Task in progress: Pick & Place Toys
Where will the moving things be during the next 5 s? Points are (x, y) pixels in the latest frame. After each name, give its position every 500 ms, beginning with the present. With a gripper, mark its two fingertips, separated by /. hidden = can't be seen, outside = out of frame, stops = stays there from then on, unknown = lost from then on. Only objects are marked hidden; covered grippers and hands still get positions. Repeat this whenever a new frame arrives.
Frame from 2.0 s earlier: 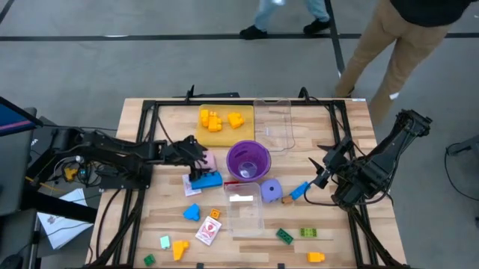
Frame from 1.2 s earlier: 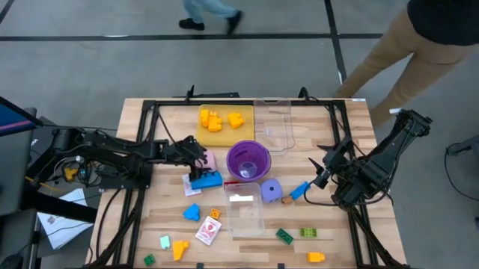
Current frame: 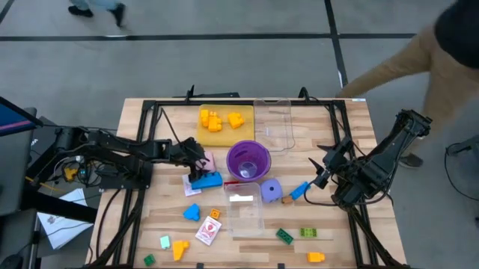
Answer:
pink foam die: (204, 161) (204, 160) (204, 155) (214, 134) (219, 133) (219, 139) (216, 149) (214, 157) (212, 160) stops
robot's left gripper: (202, 157)/(205, 174) (202, 157)/(205, 172) (205, 145)/(208, 161) (211, 122)/(212, 137) (218, 123)/(215, 138) (219, 129)/(214, 145) (216, 138)/(208, 156) (216, 146)/(206, 164) (216, 153)/(204, 171) (216, 153)/(205, 171) (220, 153)/(210, 171)
robot's right gripper: (309, 157)/(316, 146) (308, 157)/(316, 146) (308, 156)/(316, 145) (298, 156)/(306, 144) (282, 145)/(291, 135) (261, 170)/(267, 156) (240, 170)/(249, 152) (230, 176)/(236, 157) (224, 180)/(227, 162) (221, 177)/(223, 160) (220, 174)/(223, 157)

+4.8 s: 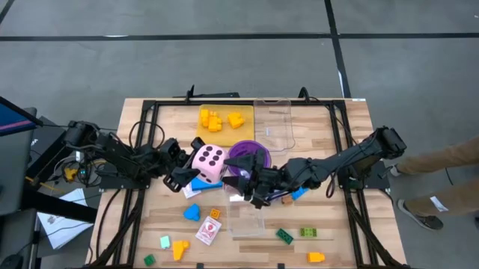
pink foam die: (210, 164) (211, 163) (211, 162) (212, 161) (212, 162) (214, 161) (215, 160) (216, 160) (217, 161) (226, 158) (255, 142)
robot's left gripper: (218, 153)/(207, 171) (220, 153)/(210, 172) (220, 153)/(210, 172) (220, 154)/(210, 173) (221, 155)/(211, 173) (222, 155)/(213, 173) (223, 154)/(214, 172) (224, 154)/(215, 171) (224, 153)/(215, 172) (227, 150)/(219, 170) (228, 148)/(222, 167)
robot's right gripper: (220, 175)/(224, 159) (220, 174)/(225, 155) (221, 172)/(227, 151) (221, 170)/(228, 149) (220, 171)/(226, 150) (218, 171)/(221, 150) (216, 168)/(219, 147) (215, 168)/(218, 147) (216, 167)/(217, 149) (224, 166)/(227, 150) (251, 157)/(257, 136)

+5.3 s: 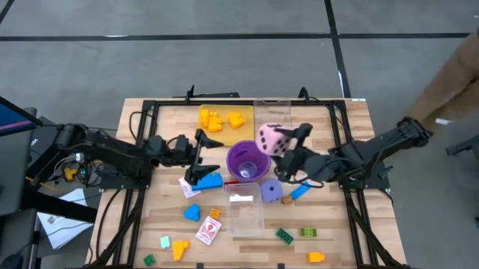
pink foam die: (272, 140) (273, 131) (273, 122) (274, 114) (273, 117) (273, 120) (272, 123) stops
robot's left gripper: (224, 145)/(220, 166) (210, 125)/(216, 142) (208, 116)/(215, 132) (209, 118)/(216, 133) stops
robot's right gripper: (268, 149)/(276, 129) (280, 134)/(291, 117) (272, 112)/(284, 100) (265, 118)/(277, 109) (265, 123)/(273, 110) (268, 125)/(272, 110) (269, 130)/(271, 116) (269, 128)/(271, 114) (268, 129)/(271, 114) (267, 122)/(269, 106) (272, 130)/(273, 118)

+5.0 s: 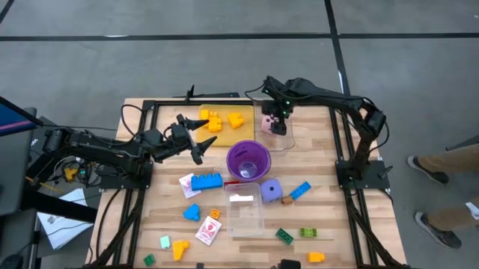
robot's right gripper: (272, 130)/(273, 118) (274, 131)/(274, 131) (275, 131)/(275, 130) (276, 128)/(276, 128) (279, 126)/(279, 126) (275, 129)/(275, 129) (273, 126)/(273, 126) (278, 122)/(278, 122) (279, 148)/(279, 147) (284, 184)/(283, 166) (286, 201)/(285, 178)

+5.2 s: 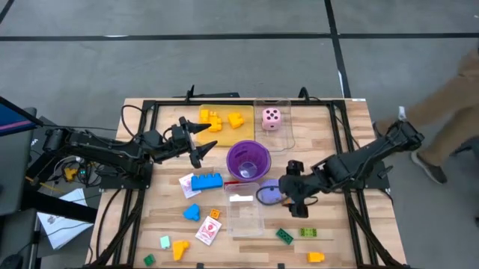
purple foam die: (271, 191) (271, 191) (271, 191) (271, 191) (271, 191) (269, 191) (272, 191) (273, 191) (275, 191) (279, 190) (287, 188)
robot's right gripper: (282, 205)/(281, 183) (280, 205)/(281, 183) (274, 200)/(273, 179) (271, 199)/(268, 179) (270, 198)/(267, 178) (269, 201)/(265, 182) (272, 201)/(270, 182) (274, 202)/(271, 183) (276, 202)/(273, 183) (276, 200)/(275, 182) (284, 196)/(284, 179)

